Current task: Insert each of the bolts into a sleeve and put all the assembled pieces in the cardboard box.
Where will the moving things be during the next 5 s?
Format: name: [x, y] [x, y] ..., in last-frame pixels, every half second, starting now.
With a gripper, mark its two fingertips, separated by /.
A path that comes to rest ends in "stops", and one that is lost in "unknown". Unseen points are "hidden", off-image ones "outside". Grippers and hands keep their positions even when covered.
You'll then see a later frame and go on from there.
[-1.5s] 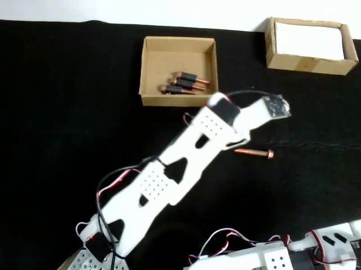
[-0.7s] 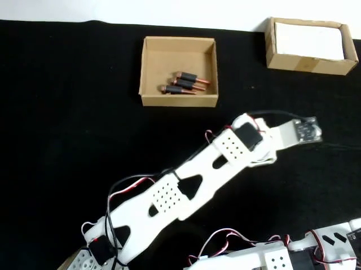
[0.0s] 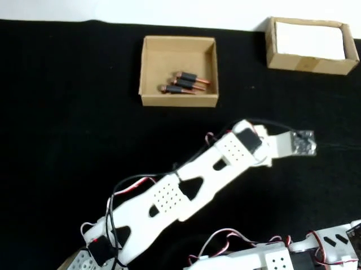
copper bolt: hidden hidden [168, 129] [138, 174] [142, 162] [158, 120] [194, 100] [199, 104] [200, 101] [202, 101] [203, 103]
black sleeve: hidden hidden [303, 138] [244, 161] [201, 177] [190, 151] hidden [199, 136] [200, 136] stops
left gripper: [257, 150]/[257, 156] [218, 138]/[221, 144] [179, 125]/[184, 132] [138, 167]/[143, 174] [139, 159]/[147, 163] [152, 115]/[163, 118] [188, 92]/[199, 97] [193, 96]/[203, 100] [194, 92]/[203, 96] [196, 91]/[205, 95] [197, 94]/[206, 98]
right gripper: outside outside [296, 134]/[311, 138] [236, 158]/[251, 157] [195, 177]/[207, 172] [183, 152]/[196, 146] [180, 142]/[196, 135] [189, 138]/[204, 132] [192, 137]/[206, 131] [192, 137]/[207, 131] [195, 136]/[209, 131]

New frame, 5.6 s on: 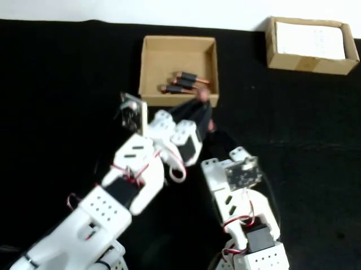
copper bolt: [207, 107] [209, 125] [215, 133] [237, 92] [254, 56] [204, 91] hidden hidden [196, 66] [192, 71] [192, 71]
black sleeve: [212, 132] [210, 132] [215, 135] [237, 94] [258, 56] hidden hidden hidden [193, 65] [189, 69] [189, 69]
left gripper: [197, 99]/[209, 103] [201, 121]/[214, 127] [188, 150]/[214, 167] [136, 152]/[153, 160] [87, 155]/[97, 155] [82, 170]/[94, 169] [83, 171]/[95, 169] [83, 172]/[96, 170] [83, 172]/[96, 170] [83, 174]/[96, 172] [85, 181]/[97, 180]
right gripper: [204, 133]/[219, 129] [204, 132]/[218, 128] [207, 133]/[223, 129] [229, 91]/[246, 90] [247, 55]/[263, 54] [197, 84]/[208, 78] [193, 82]/[207, 74] [189, 79]/[206, 69] [228, 83]/[252, 81] [259, 158]/[282, 163] [258, 172]/[276, 177]

